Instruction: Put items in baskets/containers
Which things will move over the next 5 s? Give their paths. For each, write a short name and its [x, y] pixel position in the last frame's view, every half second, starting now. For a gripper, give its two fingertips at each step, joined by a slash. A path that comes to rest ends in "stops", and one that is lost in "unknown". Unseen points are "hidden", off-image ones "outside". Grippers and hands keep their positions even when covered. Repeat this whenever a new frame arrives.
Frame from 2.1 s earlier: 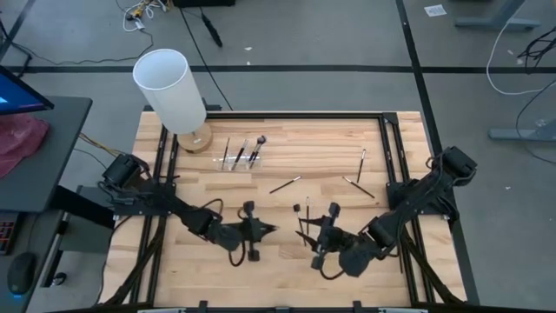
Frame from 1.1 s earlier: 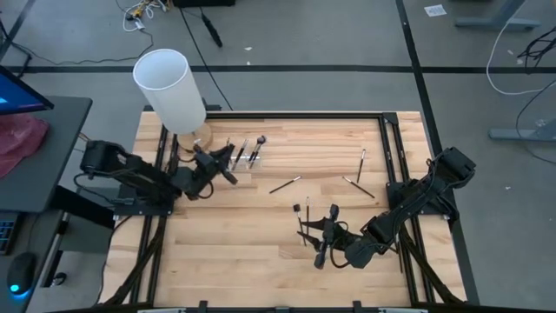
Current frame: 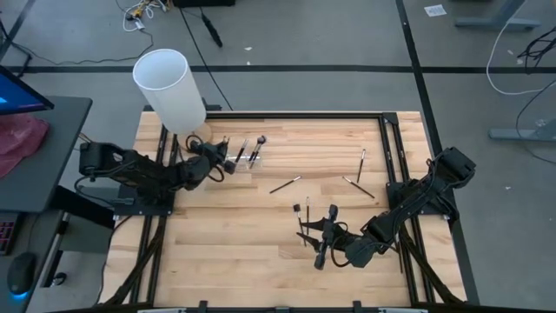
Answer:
thin black makeup brush: [308, 216] [308, 216] [308, 216] [308, 216] [308, 216] [308, 216] [308, 216] [308, 216] [309, 214] [312, 212] [315, 206]
robot's left gripper: [227, 143]/[228, 143] [227, 143]/[230, 145] [233, 140]/[238, 144] [254, 170]/[257, 177] [253, 205]/[255, 210] [256, 208]/[258, 213] stops
robot's right gripper: [297, 232]/[300, 224] [297, 233]/[299, 224] [297, 232]/[299, 223] [295, 231]/[298, 223] [290, 233]/[293, 223] [291, 220]/[297, 210] [291, 221]/[297, 213] [290, 223]/[293, 217] [289, 224]/[293, 216] [292, 223]/[294, 220] [292, 224]/[292, 224]

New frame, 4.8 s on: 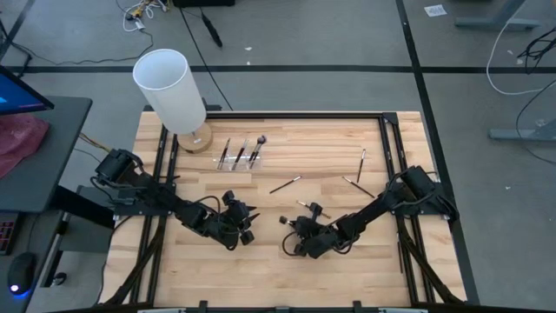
wide-headed makeup brush: [299, 229] [296, 245] [293, 261] [292, 264] [291, 264] [290, 264] [285, 255] [278, 242] [281, 243] [284, 244] [287, 245]
thin black makeup brush: [314, 210] [317, 200] [320, 190] [324, 182] [328, 175] [331, 170] stops
robot's left gripper: [257, 208]/[259, 213] [260, 213]/[262, 219] [268, 247]/[267, 255] [275, 249]/[272, 263] [302, 251]/[300, 264] [303, 259]/[302, 265] [295, 259]/[295, 260] [282, 242]/[282, 242] [284, 241]/[284, 243] [281, 243]/[280, 251] [278, 242]/[276, 257]
robot's right gripper: [293, 222]/[293, 222] [291, 229]/[292, 229] [283, 259]/[283, 258] [285, 273]/[285, 272] [284, 268]/[284, 267] [284, 269]/[284, 268] [283, 269]/[282, 265] [282, 248]/[282, 237] [277, 240]/[277, 236] [279, 241]/[279, 240] [284, 244]/[284, 244]

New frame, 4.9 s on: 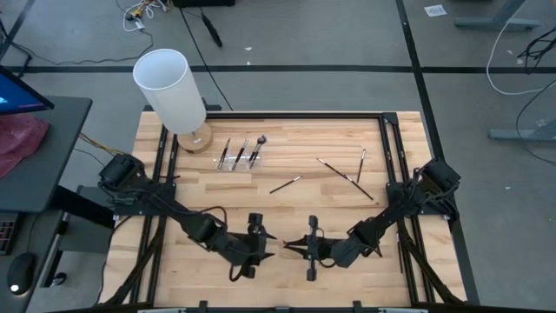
wide-headed makeup brush: [287, 245] [289, 244] [290, 242] [292, 241] [290, 242] [276, 214] [259, 180] [242, 145] [237, 147] [234, 150] [237, 154]
robot's left gripper: [276, 240]/[274, 255] [288, 237]/[287, 250] [287, 230]/[288, 243] [292, 234]/[293, 243] [292, 241]/[292, 242] [275, 222]/[275, 223] [253, 186]/[253, 187] [246, 143]/[247, 144] [240, 144]/[241, 144] [238, 147]/[238, 148] [239, 153]/[240, 154]
robot's right gripper: [284, 245]/[284, 245] [289, 239]/[289, 239] [289, 242]/[289, 242] [289, 242]/[289, 242] [290, 241]/[291, 237] [309, 235]/[313, 227] [306, 240]/[308, 232] [297, 239]/[298, 231] stops

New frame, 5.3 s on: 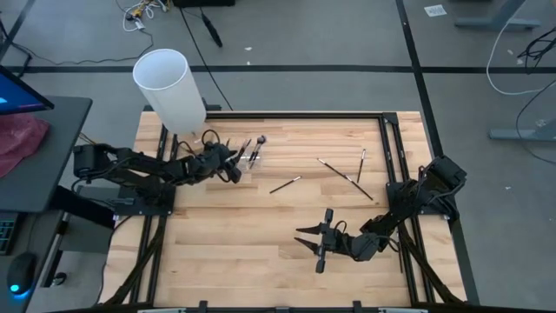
thin black makeup brush: [359, 188] [359, 188] [359, 188] [359, 188] [359, 188] [359, 188] [359, 188] [358, 187] [354, 183] [350, 181] [348, 180]
robot's left gripper: [238, 152]/[242, 156] [246, 147]/[251, 154] [253, 192]/[253, 197] [256, 225]/[256, 227] [272, 230]/[273, 232] stops
robot's right gripper: [294, 238]/[296, 230] [294, 237]/[296, 230] [297, 242]/[298, 234] [327, 271]/[328, 264] [336, 217]/[338, 211] [326, 178]/[333, 169] [325, 167]/[331, 160] [327, 167]/[328, 166] stops

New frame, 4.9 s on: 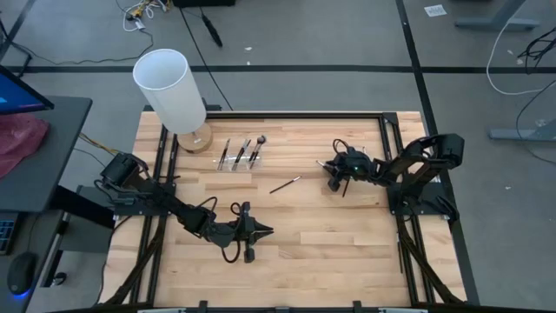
thin black makeup brush: [333, 170] [333, 170] [333, 169] [333, 167] [334, 167] [325, 172] [299, 198] [294, 217] [295, 234] [296, 245] [297, 247]
thin black makeup brush: [348, 180] [348, 180] [348, 180] [350, 181] [356, 183] [363, 188] stops
robot's left gripper: [273, 230]/[274, 232] [273, 230]/[274, 232] [273, 229]/[274, 232] [273, 229]/[274, 232] [273, 229]/[274, 232] [274, 229]/[274, 231] [276, 226]/[276, 231] [280, 220]/[281, 232] [287, 225]/[286, 238] [296, 231]/[295, 245] [297, 238]/[294, 252]
robot's right gripper: [326, 168]/[328, 164] [325, 169]/[328, 164] [323, 168]/[327, 162] [323, 168]/[325, 166] [322, 167]/[323, 167] [312, 168]/[312, 167] [280, 198]/[280, 197] [280, 237]/[280, 237] [282, 243]/[282, 242] [286, 251]/[286, 250] [288, 255]/[288, 254]

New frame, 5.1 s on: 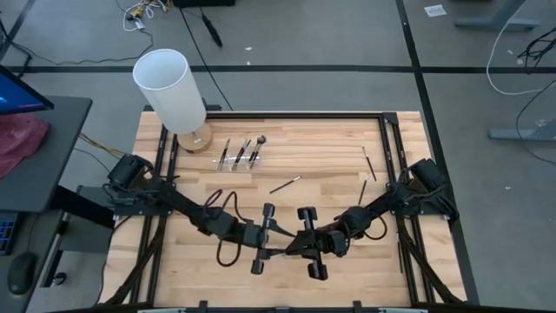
robot's left gripper: [297, 237]/[294, 251] [296, 238]/[294, 252] [297, 241]/[295, 255] [296, 242]/[294, 256] [300, 235]/[298, 249] [301, 239]/[298, 252] [299, 245]/[298, 247] [300, 247]/[300, 247] [300, 242]/[300, 242] [287, 247]/[287, 247] [285, 249]/[283, 255]
robot's right gripper: [288, 255]/[288, 254] [289, 255]/[288, 254] [291, 258]/[291, 257] [285, 238]/[285, 238] [280, 240]/[280, 240] [280, 245]/[280, 244] [281, 253]/[281, 253] [280, 263]/[279, 259] [280, 250]/[282, 243] [295, 236]/[295, 235] [313, 230]/[314, 230]

